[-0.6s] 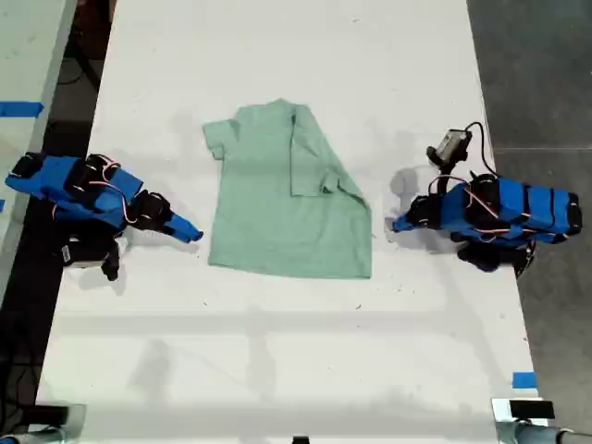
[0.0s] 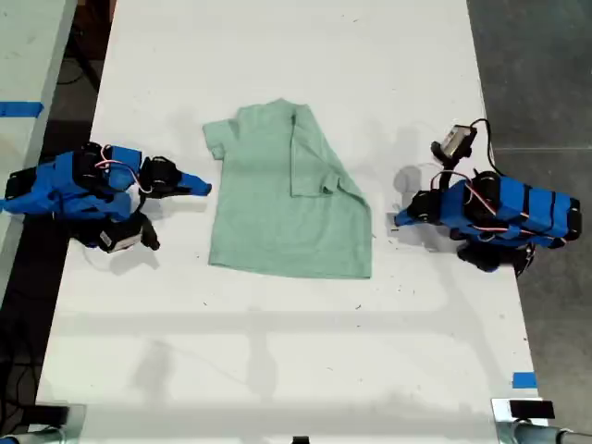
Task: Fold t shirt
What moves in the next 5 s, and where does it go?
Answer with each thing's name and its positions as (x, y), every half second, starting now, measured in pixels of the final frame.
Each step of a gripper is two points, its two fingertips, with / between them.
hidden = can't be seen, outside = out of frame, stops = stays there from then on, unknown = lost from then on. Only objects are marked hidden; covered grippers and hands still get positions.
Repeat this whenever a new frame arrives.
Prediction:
robot's left gripper: (211, 194)/(211, 194) (224, 119)/(239, 119) (212, 115)/(226, 115) (206, 125)/(220, 125) (207, 118)/(208, 118) (269, 123)/(269, 123) (279, 138)/(291, 138) (206, 117)/(206, 117) (210, 185)/(210, 185) stops

